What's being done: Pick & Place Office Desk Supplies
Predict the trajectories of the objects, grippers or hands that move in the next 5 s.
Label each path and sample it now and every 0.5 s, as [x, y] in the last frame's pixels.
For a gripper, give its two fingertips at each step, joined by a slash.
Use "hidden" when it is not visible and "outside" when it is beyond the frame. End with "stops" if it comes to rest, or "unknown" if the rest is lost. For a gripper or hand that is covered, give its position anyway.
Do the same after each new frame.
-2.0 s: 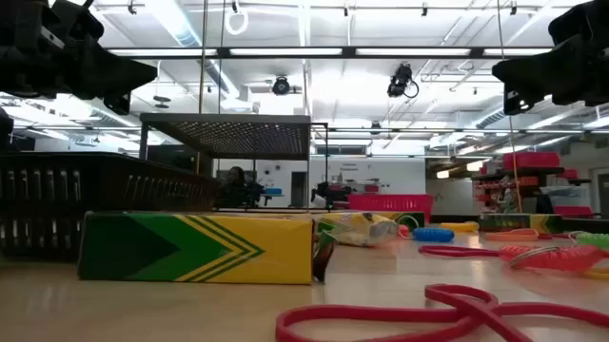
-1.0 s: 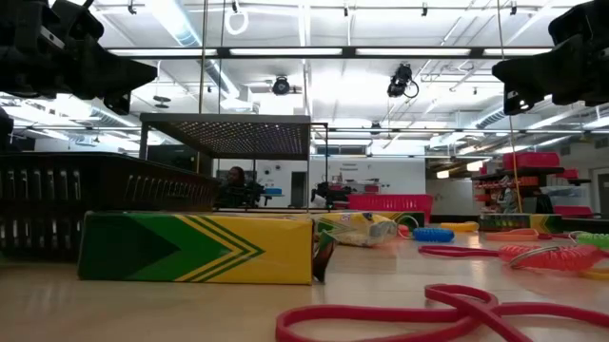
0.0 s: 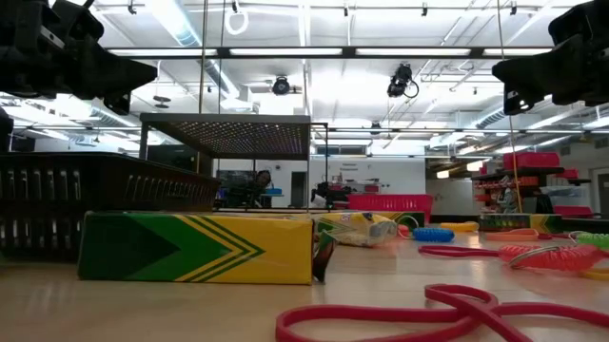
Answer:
crumpled yellow crayon box: [353, 229] [353, 229] [353, 229] [353, 229] [353, 229] [353, 229] [353, 229] [353, 229] [350, 229] [341, 230] [332, 230]
robot's left gripper: [158, 77]/[158, 76] [158, 77]/[158, 76] [158, 77]/[158, 75] [161, 84]/[159, 81] [164, 111]/[140, 90] [157, 103]/[119, 76] [166, 133]/[123, 119] [193, 127]/[148, 117] [214, 94]/[168, 80] [218, 92]/[176, 79] [223, 86]/[185, 70]
robot's right gripper: [495, 70]/[491, 72] [495, 71]/[491, 71] [494, 69]/[490, 71] [491, 70]/[488, 73] [486, 77]/[483, 80] [465, 114]/[459, 127] [441, 95]/[429, 111] [387, 128]/[374, 137] [356, 174]/[347, 178] [358, 195]/[350, 198] [341, 233]/[337, 230]

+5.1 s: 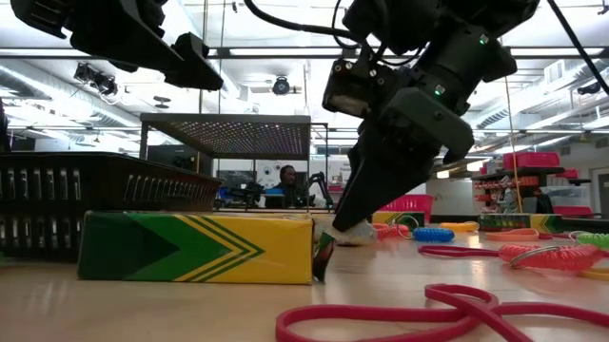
yellow and green Crayola crayon box: [379, 221] [379, 221] [379, 221] [379, 221] [379, 221] [379, 221] [379, 221] [379, 221] [382, 222] [371, 222] [341, 218]
robot's left gripper: [224, 86]/[185, 70] [235, 66]/[199, 46] [225, 77]/[183, 55] [225, 74]/[182, 52] [224, 59]/[202, 34] [196, 77]/[171, 59] [197, 83]/[174, 73] stops
robot's right gripper: [342, 234]/[338, 231] [340, 232]/[339, 232] [356, 211]/[341, 210] [393, 165]/[385, 157] [421, 196]/[408, 194] [377, 191]/[372, 184] [368, 215]/[368, 207] [368, 228]/[367, 215] [369, 216]/[369, 216] [352, 181]/[352, 181] [321, 94]/[321, 94]

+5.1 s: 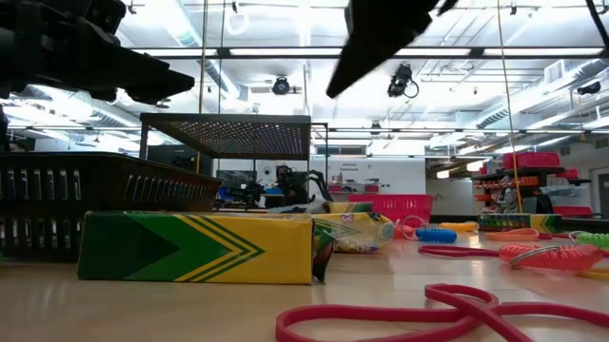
yellow and green Crayola crayon box: [335, 218] [335, 218] [334, 218] [331, 219] [323, 215] [304, 200] [286, 184] [267, 148] [245, 97] [224, 46] [198, 32]
crumpled yellow crayon box: [341, 232] [341, 232] [341, 232] [341, 232] [341, 232] [341, 232] [347, 233] [352, 234] stops
blue coil keychain: [434, 234] [434, 234] [434, 234] [436, 234] [444, 234] [451, 235] stops
red-orange coil keychain: [397, 232] [397, 232] [397, 232] [399, 232] [405, 233] stops
robot's left gripper: [196, 82]/[170, 70] [195, 84]/[168, 73] [194, 85]/[166, 74] [194, 85]/[166, 74] [194, 85]/[166, 74] [194, 84]/[165, 72] [193, 85]/[164, 74] [193, 85]/[164, 75] [193, 86]/[164, 75] [185, 68]/[143, 52] [174, 26]/outside
robot's right gripper: [330, 98]/[330, 98] [346, 192]/[336, 181] [352, 223]/[332, 201] [331, 218]/[321, 202] [328, 212]/[327, 211] [287, 158]/[287, 158] [287, 158]/[286, 159] [266, 136]/[266, 136] [251, 108]/[251, 108] outside outside

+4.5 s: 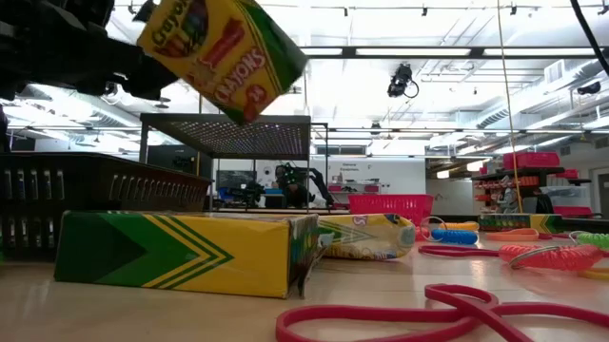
yellow and green Crayola crayon box: [224, 46] [198, 32] [173, 18] [147, 5] [141, 47] [134, 89] [134, 122] [145, 151] [151, 178] [147, 182] [149, 183]
robot's left gripper: [185, 68]/[143, 52] [174, 26]/outside [171, 8]/outside outside [154, 52]/[133, 45] [150, 101]/[130, 94] [151, 123]/[134, 114] [164, 150]/[149, 144] [168, 174]/[155, 171] [183, 174]/[143, 161] [192, 142]/[150, 126]
robot's right gripper: outside outside outside outside outside [226, 47]/[227, 60] [257, 69]/[255, 81] [273, 78]/[271, 90] [273, 77]/[271, 90] [274, 75]/[271, 88] [277, 66]/[272, 84]

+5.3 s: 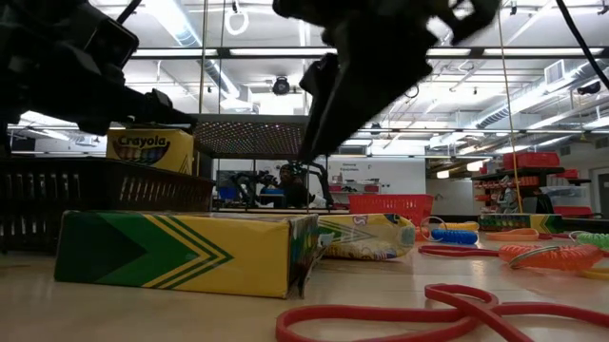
yellow and green crayon box with torn flap: [187, 254] [187, 254] [187, 254] [186, 253] [190, 250] [215, 219] [226, 121] [271, 50] [304, 69] [295, 58] [290, 63]
robot's left gripper: [199, 123]/[157, 107] [216, 90]/[175, 70] [219, 78]/[179, 58] [221, 74]/[183, 55] [220, 74]/[182, 55] [220, 73]/[182, 55] [218, 71]/[177, 51] [213, 64]/[159, 40] [260, 57]/[223, 49] [274, 62]/[251, 51] [290, 90]/[280, 87]
robot's right gripper: [318, 151]/[303, 157] [359, 159]/[324, 139] [343, 220]/[305, 184] [339, 239]/[299, 200] [305, 241]/[296, 231] [295, 217]/[295, 216] [281, 60]/[281, 60] [318, 2]/[318, 2] [330, 26]/[330, 26] [315, 19]/[315, 19] [308, 27]/[308, 27]

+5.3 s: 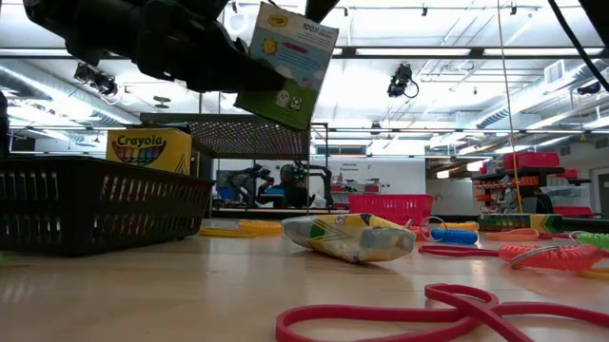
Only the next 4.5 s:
yellow and green crayon box with torn flap: [286, 66] [285, 70] [257, 31] [194, 16] [139, 29] [109, 33] [89, 42] [101, 68] [116, 67] [120, 55]
robot's left gripper: [290, 85]/[287, 85] [287, 90]/[284, 90] [280, 55]/[275, 52] [200, 39]/[186, 29] [145, 58]/[123, 45] [123, 64]/[101, 50] [108, 43]/[81, 27] [120, 96]/[98, 85] [136, 90]/[116, 79] [142, 84]/[124, 73]
robot's right gripper: [310, 25]/[310, 25] [301, 10]/[300, 14] outside outside outside outside outside outside outside/[199, 18] outside/[171, 17]

